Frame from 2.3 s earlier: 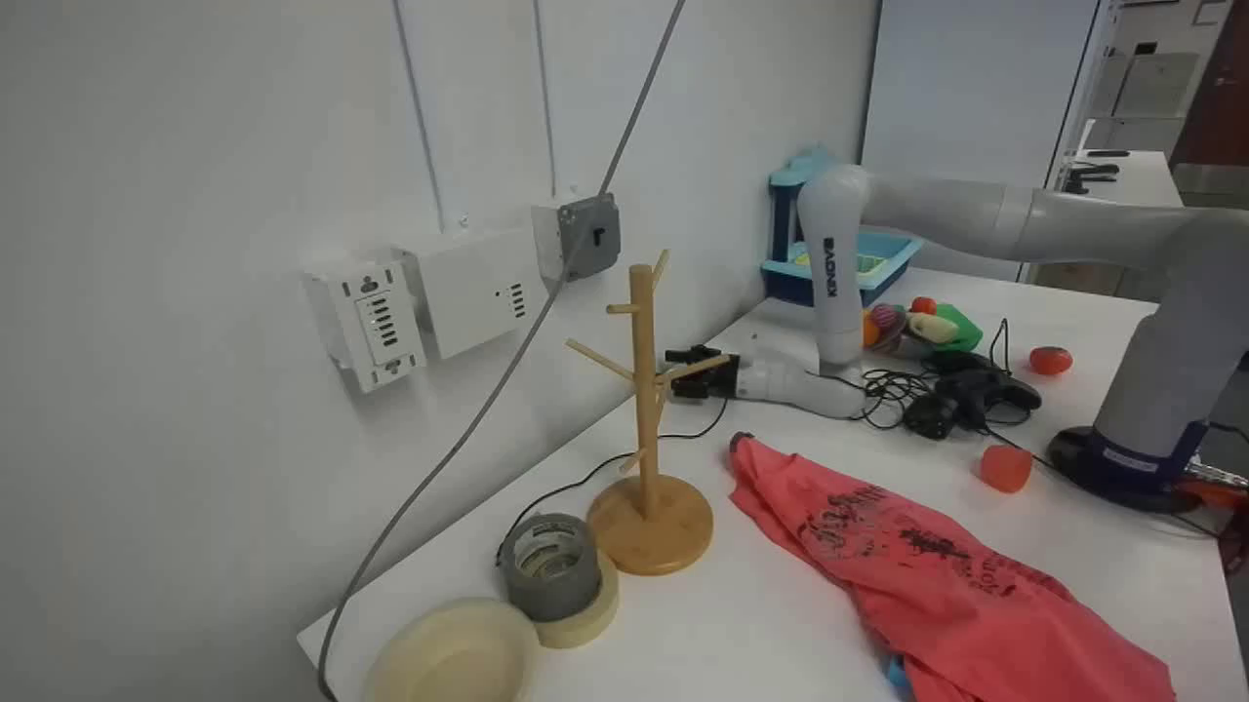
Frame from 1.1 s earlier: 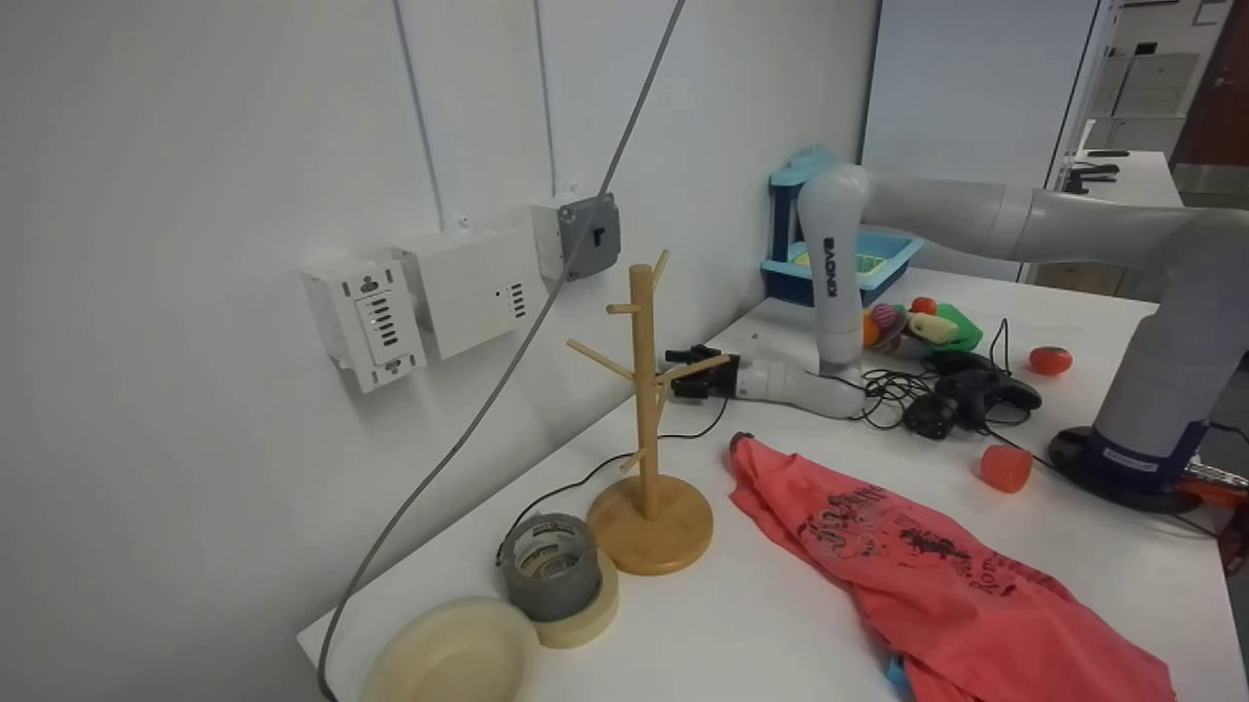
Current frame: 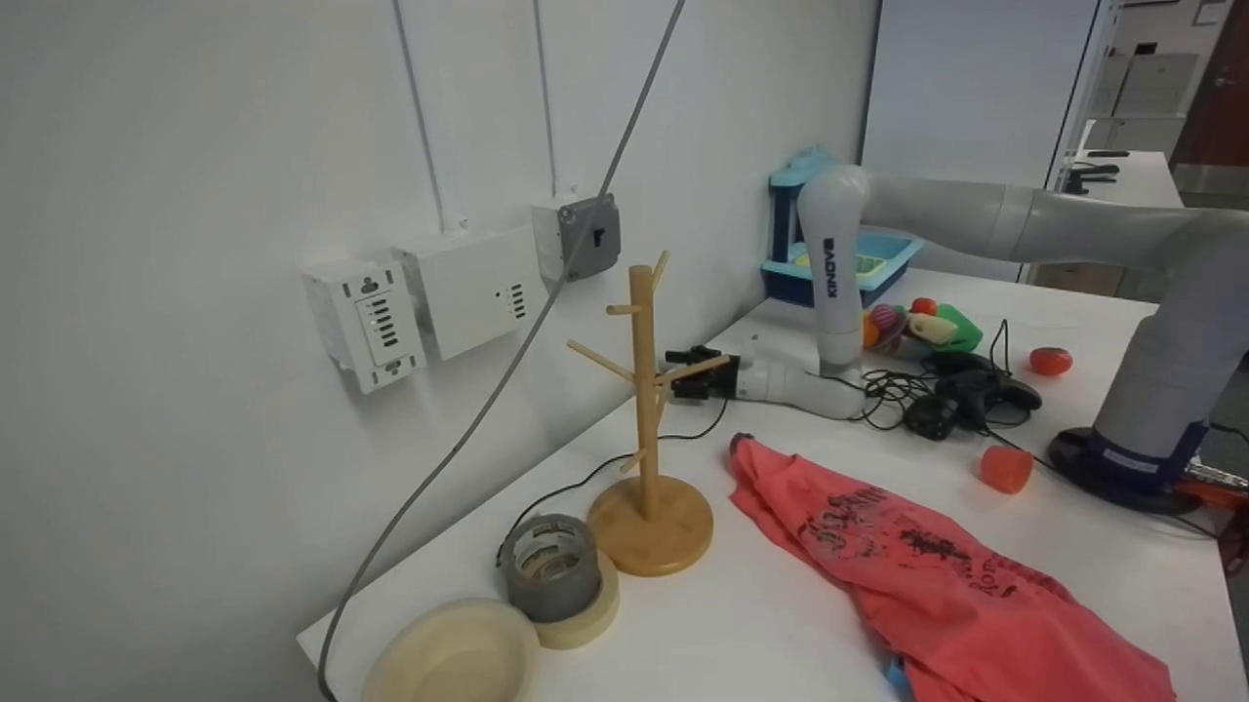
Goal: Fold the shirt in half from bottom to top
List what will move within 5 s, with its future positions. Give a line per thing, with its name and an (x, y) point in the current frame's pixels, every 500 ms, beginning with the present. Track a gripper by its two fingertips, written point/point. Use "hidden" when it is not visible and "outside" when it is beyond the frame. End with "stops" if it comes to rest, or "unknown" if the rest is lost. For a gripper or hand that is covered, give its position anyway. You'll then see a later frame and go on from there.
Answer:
gripper: outside outside outside outside outside outside (1213, 642)/outside (1179, 683)/outside outside outside outside

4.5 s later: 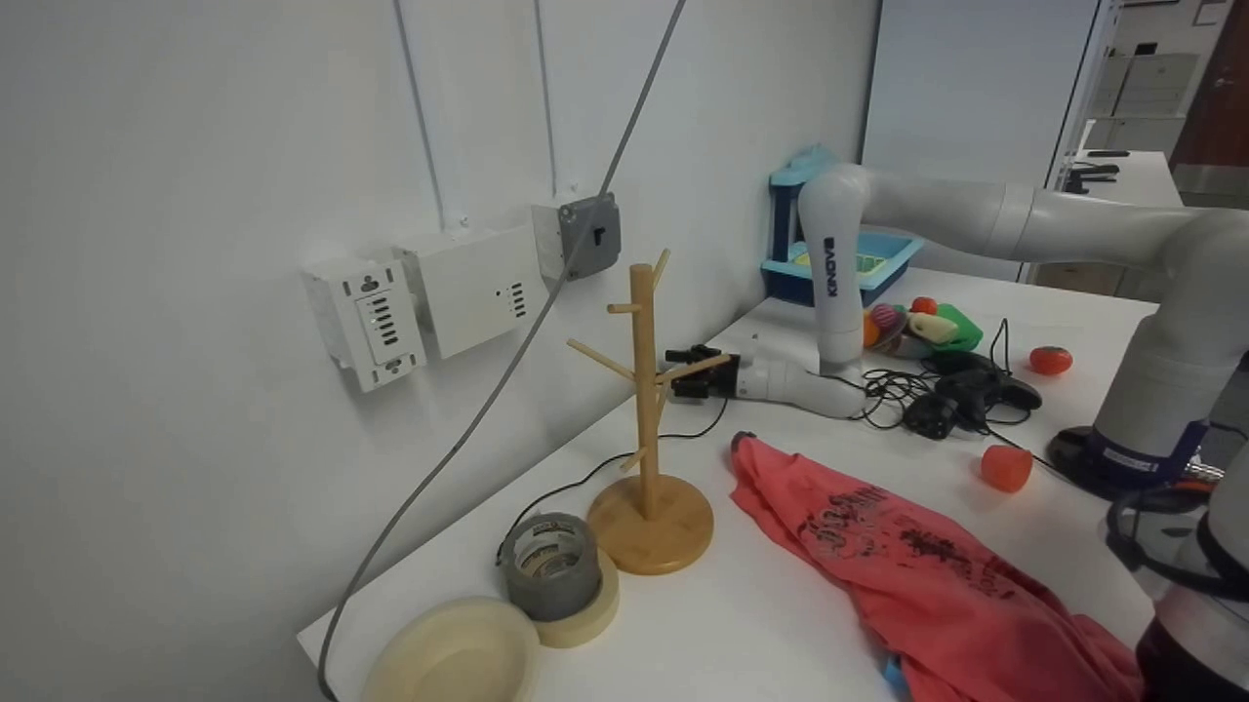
red shirt: (950, 593) (951, 593) (954, 593) (966, 593) (966, 569) (937, 559) (909, 548) (902, 557) (900, 572) stops
gripper: outside outside outside (1185, 655)/(1184, 667) (1092, 535)/(1089, 545) (981, 428)/(976, 436) (895, 355)/(889, 363) (863, 386)/(856, 394) (856, 378)/(830, 404) (870, 377)/(815, 421) (988, 482)/(928, 529)

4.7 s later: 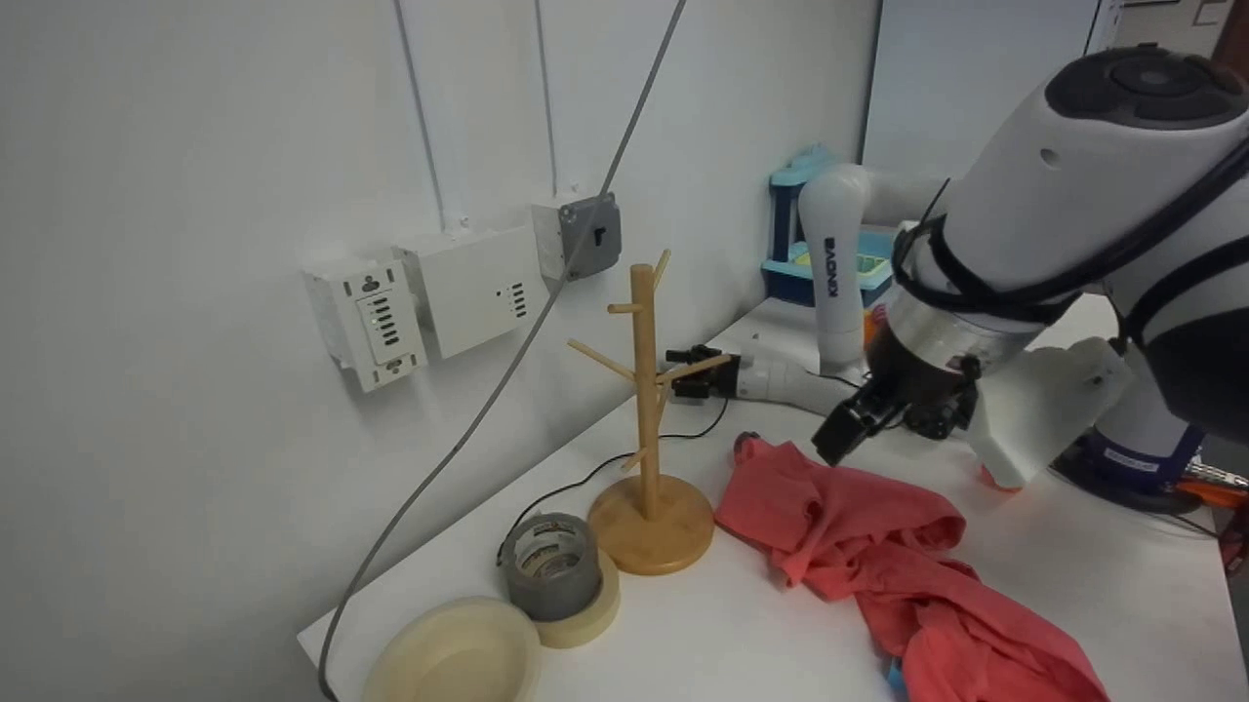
gripper: (885, 410)/(828, 455) (1040, 499)/(979, 547) (1135, 578)/(1079, 628) (1182, 662)/outside (1133, 674)/outside outside outside outside outside outside (1128, 682)/(1125, 692)

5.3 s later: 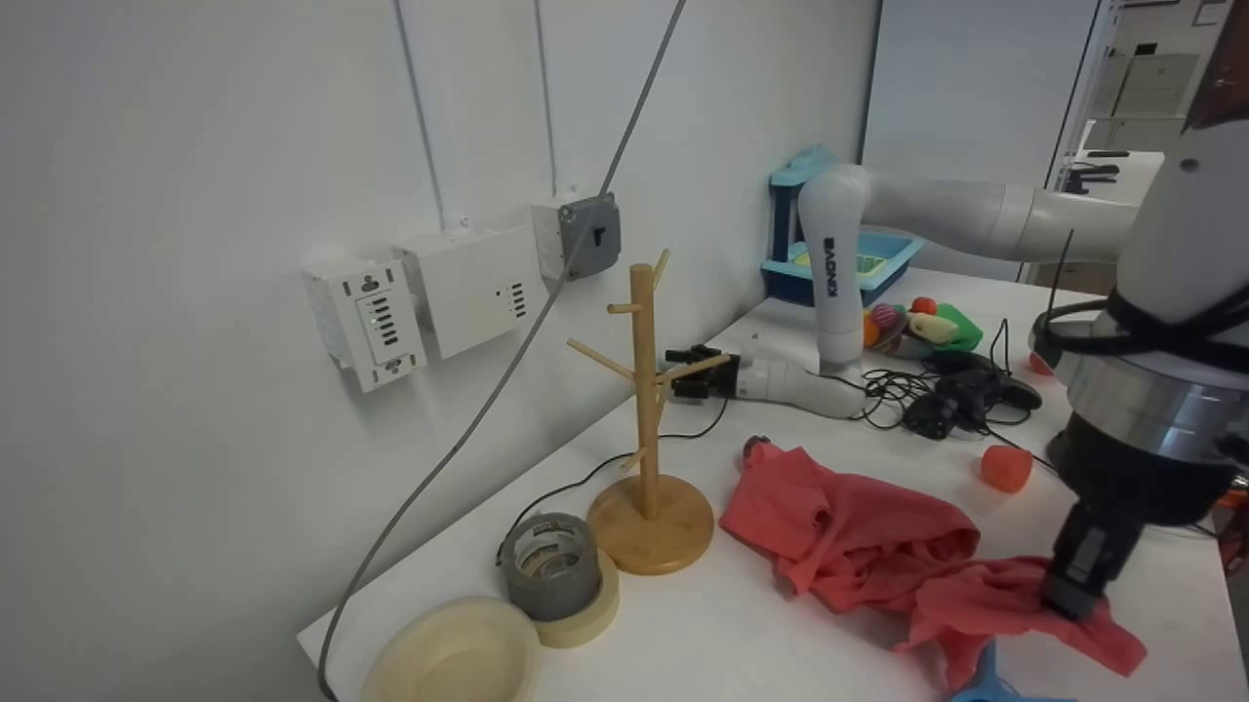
red shirt: (913, 554) (857, 525) (850, 527) (846, 532) stops
gripper: (1063, 603)/(1059, 610) (940, 486)/(935, 492) (882, 413)/(875, 419) (882, 411)/(847, 443) (896, 436)/(840, 481) (936, 484)/(875, 530) (973, 435)/(913, 484) (968, 427)/(915, 477) (1010, 433)/(965, 487) stops

